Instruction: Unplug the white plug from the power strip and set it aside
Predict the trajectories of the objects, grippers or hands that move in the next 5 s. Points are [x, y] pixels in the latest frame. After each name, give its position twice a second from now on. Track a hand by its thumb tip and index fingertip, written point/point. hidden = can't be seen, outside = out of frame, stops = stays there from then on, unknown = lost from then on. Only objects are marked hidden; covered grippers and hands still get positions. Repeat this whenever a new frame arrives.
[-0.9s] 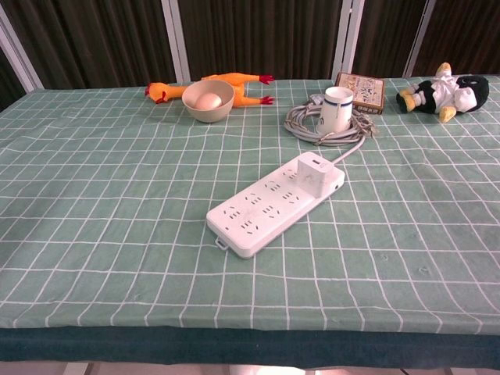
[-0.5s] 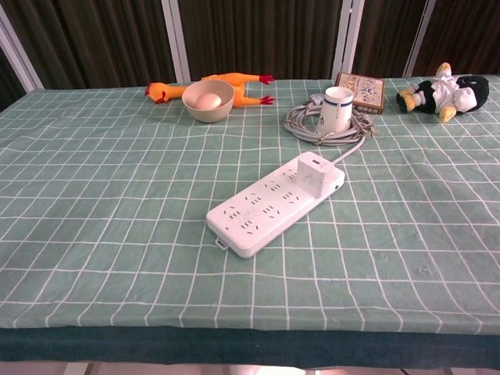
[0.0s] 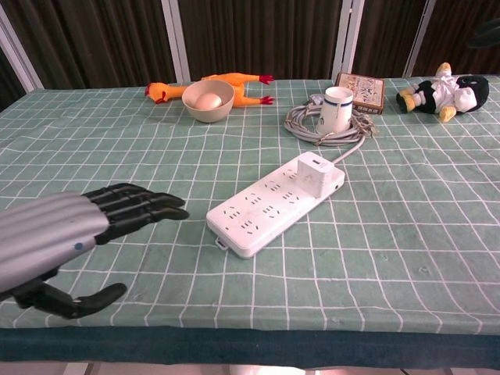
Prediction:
left robot hand: [125, 288]/[188, 215] [186, 284]/[242, 225] [213, 281]/[261, 231] [210, 282]/[259, 232] [208, 281]/[258, 236] [211, 278]/[261, 238] [210, 279]/[261, 239] [209, 280]/[261, 239] [209, 281]/[261, 239] [211, 281]/[262, 238] [214, 283]/[266, 239]
right robot hand: outside [429, 189]/[349, 96] [404, 197]/[327, 112] [371, 203]/[304, 131] [351, 205]/[296, 145] [338, 204]/[291, 154] [328, 206]/[290, 165] [323, 203]/[294, 171] [322, 201]/[297, 171] [323, 198]/[298, 168] [325, 198]/[300, 167]

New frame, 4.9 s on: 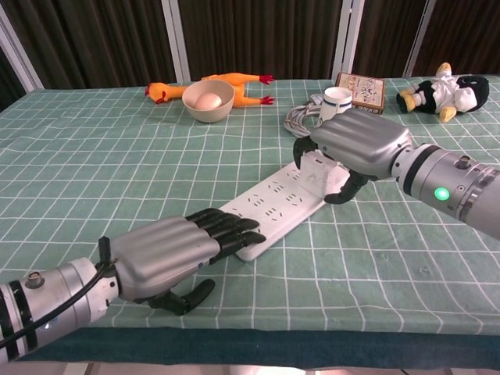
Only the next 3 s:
white plug adapter: [319, 173] [318, 170] [325, 173] [382, 164] [431, 168] [423, 204] [414, 213]
left robot hand: [213, 282]/[265, 238] [216, 284]/[270, 242] [219, 286]/[272, 244] [205, 238]/[257, 184] [187, 204]/[235, 143] [168, 210]/[211, 154] [71, 184]/[112, 118]
right robot hand: [325, 198]/[300, 167] [327, 195]/[299, 164] [330, 198]/[306, 166] [390, 188]/[361, 158] [443, 190]/[408, 162] [459, 213]/[394, 169] outside

